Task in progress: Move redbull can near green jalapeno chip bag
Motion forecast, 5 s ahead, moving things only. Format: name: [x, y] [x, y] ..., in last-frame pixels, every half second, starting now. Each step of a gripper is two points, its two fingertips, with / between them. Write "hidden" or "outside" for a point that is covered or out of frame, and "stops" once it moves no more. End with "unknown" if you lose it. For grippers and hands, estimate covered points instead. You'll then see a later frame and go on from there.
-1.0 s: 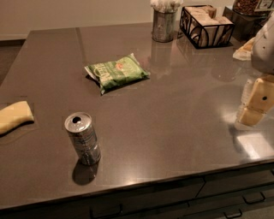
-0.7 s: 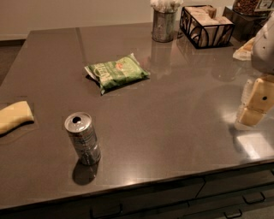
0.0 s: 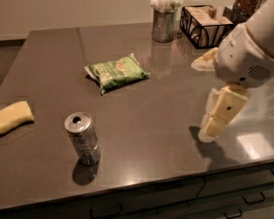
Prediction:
silver Red Bull can: [84, 139] [84, 139] [84, 139] [84, 139] [84, 139] [88, 132] [97, 114] [109, 92] [122, 70] [124, 72] [124, 76]
robot gripper: [205, 138]/[193, 65] [155, 153]/[147, 77] [113, 165]/[110, 87] [86, 170]/[89, 94] [71, 165]/[76, 103] [75, 141]/[82, 106] [85, 116]/[93, 93] [99, 91]/[106, 73] [113, 65]/[120, 52] [115, 69]/[122, 56] [116, 74]/[122, 60]

